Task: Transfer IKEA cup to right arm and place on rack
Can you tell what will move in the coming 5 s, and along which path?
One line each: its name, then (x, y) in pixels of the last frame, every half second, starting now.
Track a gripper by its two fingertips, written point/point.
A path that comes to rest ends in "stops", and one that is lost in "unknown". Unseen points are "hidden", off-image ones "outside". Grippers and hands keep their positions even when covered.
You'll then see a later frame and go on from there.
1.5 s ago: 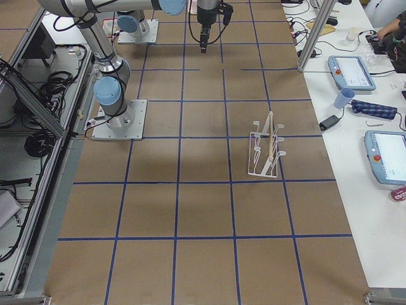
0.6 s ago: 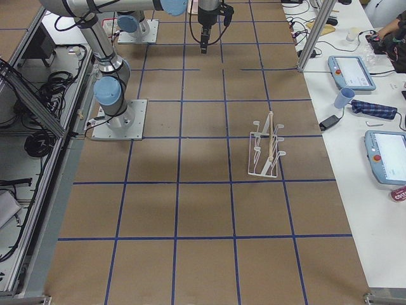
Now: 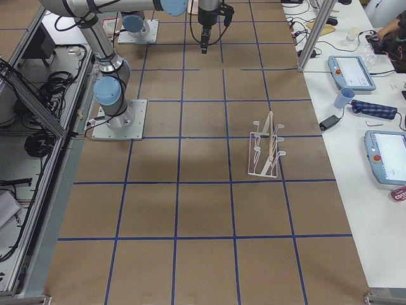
robot's right gripper: (207, 40)/(204, 53) (207, 41)/(204, 54) (207, 41)/(204, 54) (206, 41)/(204, 54) (206, 41)/(203, 54) (206, 41)/(203, 54) (208, 37)/(207, 52) (213, 20)/(211, 37) outside/(214, 14) outside/(217, 7) outside/(218, 7)

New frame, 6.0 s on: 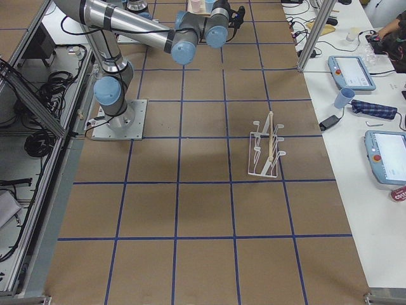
light blue cup: hidden hidden hidden hidden hidden hidden hidden hidden (226, 3) (226, 19) (227, 42)
robot's right gripper: outside/(222, 4) outside/(221, 5) outside/(219, 2) outside/(218, 2) outside outside outside outside outside/(224, 3) (233, 6)/(228, 20) (232, 34)/(227, 48)

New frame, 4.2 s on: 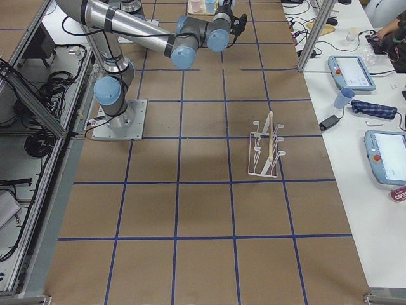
light blue cup: (226, 3) (226, 26) (229, 49) (235, 71) (241, 93) (247, 110) (251, 116) (254, 117) (256, 119) (255, 122) (255, 125)
robot's right gripper: outside/(225, 8) (234, 14)/(228, 28) (230, 44)/(226, 57) (231, 70)/(232, 81) (243, 91)/(246, 102) (248, 102)/(250, 113) (252, 108)/(254, 119) (256, 109)/(258, 120) (257, 111)/(259, 122) (257, 115)/(260, 126) (257, 118)/(259, 129)

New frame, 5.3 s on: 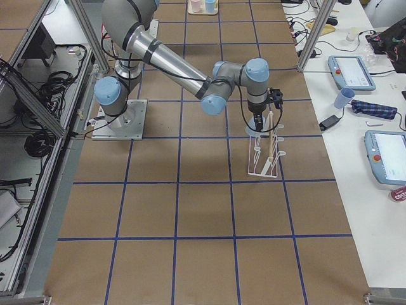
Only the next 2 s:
robot's right gripper: (256, 119)/(258, 131) (255, 114)/(257, 129) (243, 95)/(244, 111) (221, 66)/(220, 81) (210, 47)/(209, 59)

